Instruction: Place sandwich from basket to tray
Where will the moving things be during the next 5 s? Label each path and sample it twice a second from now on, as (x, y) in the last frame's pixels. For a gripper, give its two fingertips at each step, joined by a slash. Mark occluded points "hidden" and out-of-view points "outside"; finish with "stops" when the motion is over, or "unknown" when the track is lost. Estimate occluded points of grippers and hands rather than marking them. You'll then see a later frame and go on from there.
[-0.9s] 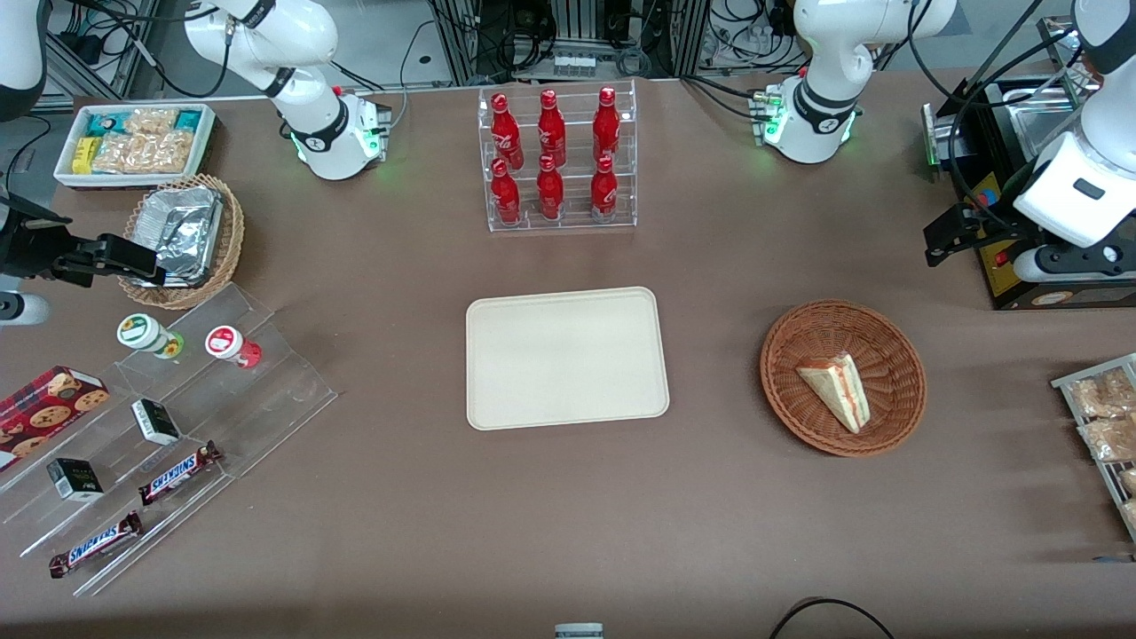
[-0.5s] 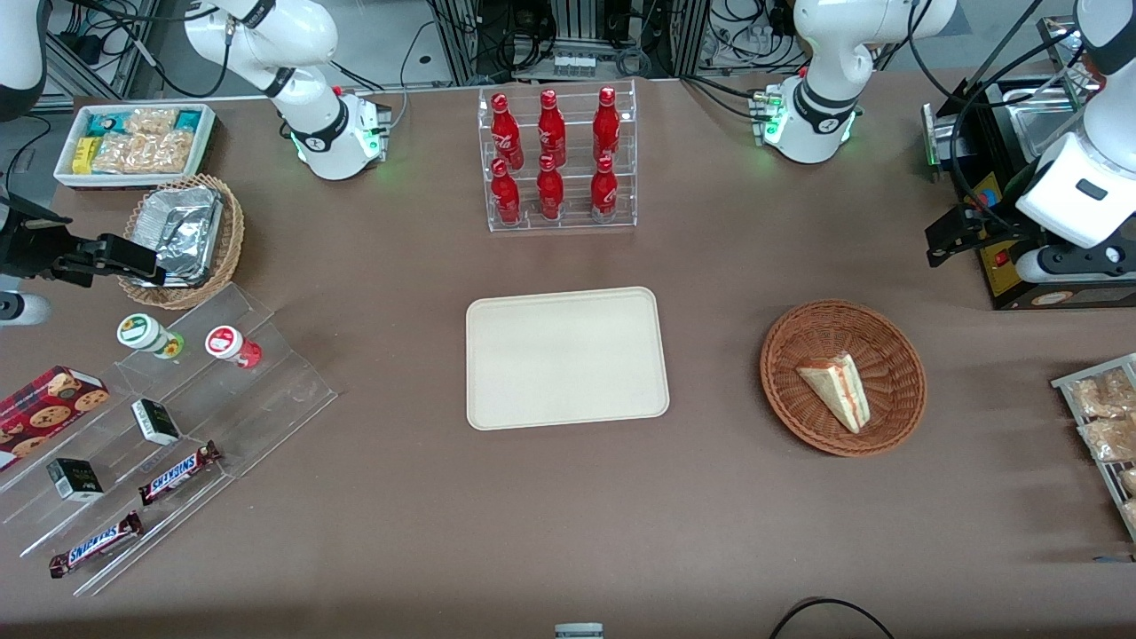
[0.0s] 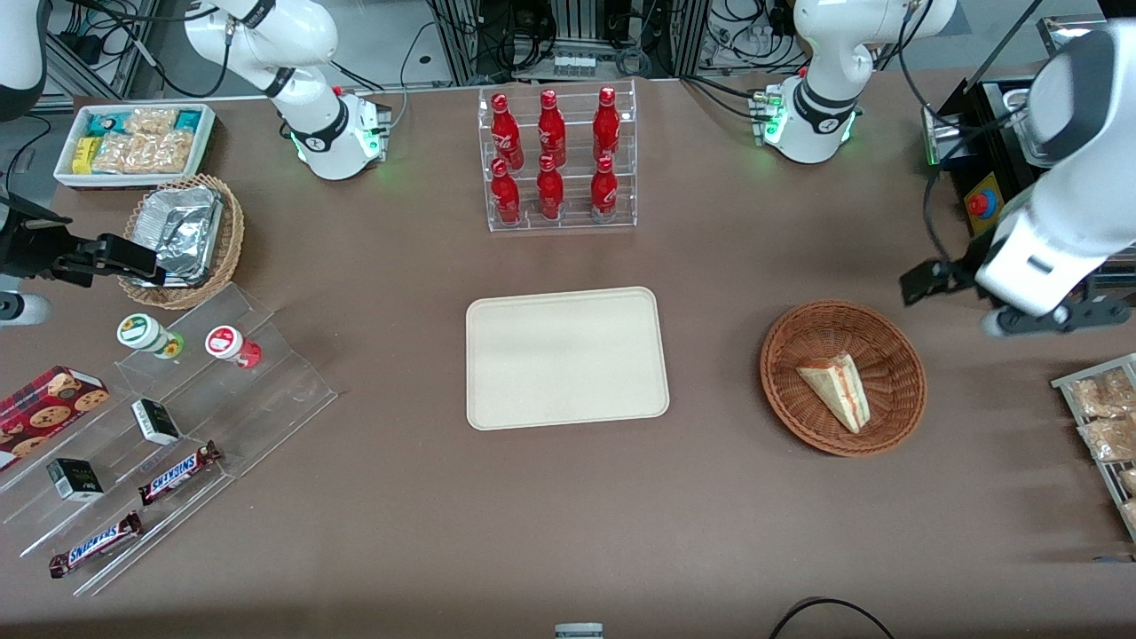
triangular sandwich: (838, 389) (838, 389) (838, 389) (838, 389) (838, 389) (838, 390) (834, 391) (800, 381) (717, 374) (642, 367) (613, 362)
gripper: (909, 299)/(976, 291) (861, 352)/(911, 332) (836, 372)/(879, 350) (825, 380)/(867, 358) (821, 383)/(861, 362) (828, 379)/(845, 370) (834, 380)/(843, 375) (809, 358)/(817, 356) (716, 341)/(724, 339) (630, 339)/(639, 338) (588, 339)/(596, 339)

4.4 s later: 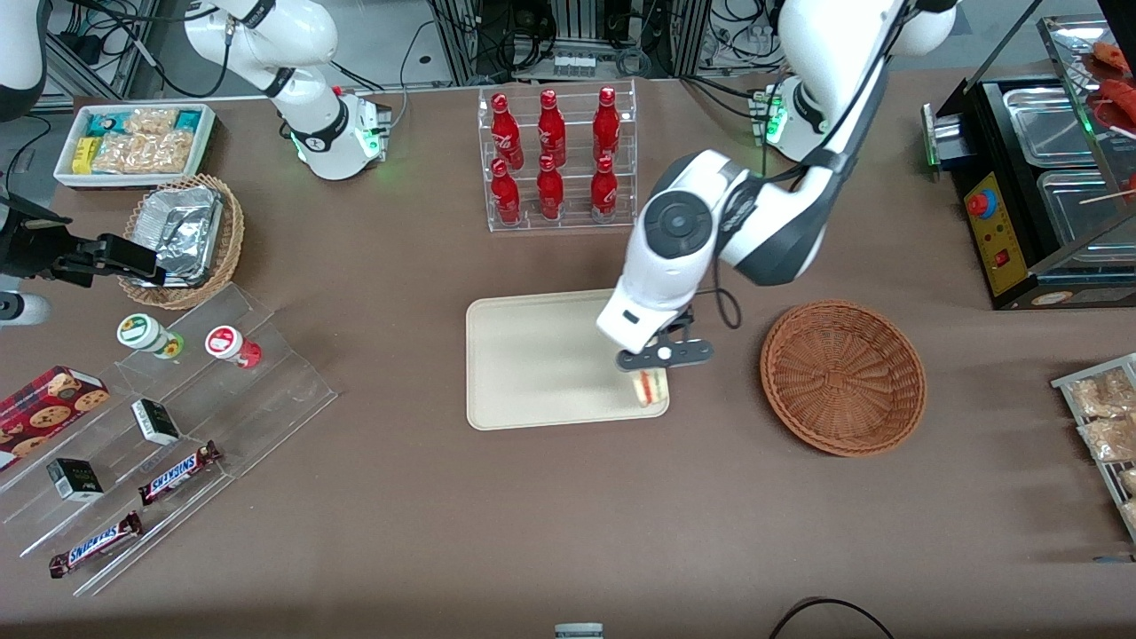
triangular sandwich: (646, 367) (617, 363) (588, 358) (570, 353) stops
gripper: (637, 338)/(645, 337) (594, 340)/(602, 339) (573, 337)/(580, 337) (563, 327)/(570, 328) (562, 325)/(569, 325) (548, 327)/(579, 327) (557, 327)/(610, 326) (665, 315)/(726, 308) (782, 311)/(847, 304) (866, 301)/(933, 298) (920, 300)/(989, 298)

